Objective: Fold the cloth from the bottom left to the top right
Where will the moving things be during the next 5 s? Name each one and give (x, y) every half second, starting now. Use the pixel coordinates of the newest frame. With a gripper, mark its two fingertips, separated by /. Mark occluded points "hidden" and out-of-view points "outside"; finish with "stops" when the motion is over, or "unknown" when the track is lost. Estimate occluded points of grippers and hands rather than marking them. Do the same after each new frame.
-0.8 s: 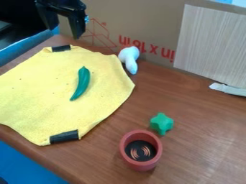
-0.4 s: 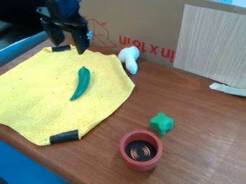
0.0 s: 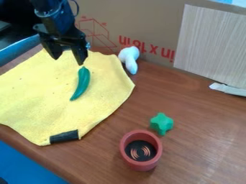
yellow cloth with black tabs: (58, 91) (58, 91) (58, 91) (58, 91) (58, 91) (57, 91) (53, 91) (57, 91) (65, 90) (73, 89) (81, 87)
green chili pepper: (82, 84) (82, 84) (82, 84) (82, 84) (82, 84) (81, 84) (78, 84) (76, 84) (76, 84) (76, 84) hidden
black robot gripper: (56, 59)/(80, 65) (33, 55)/(59, 57) (13, 62)/(36, 63) (0, 81)/(14, 82) outside outside outside outside outside outside (90, 55)/(96, 55)

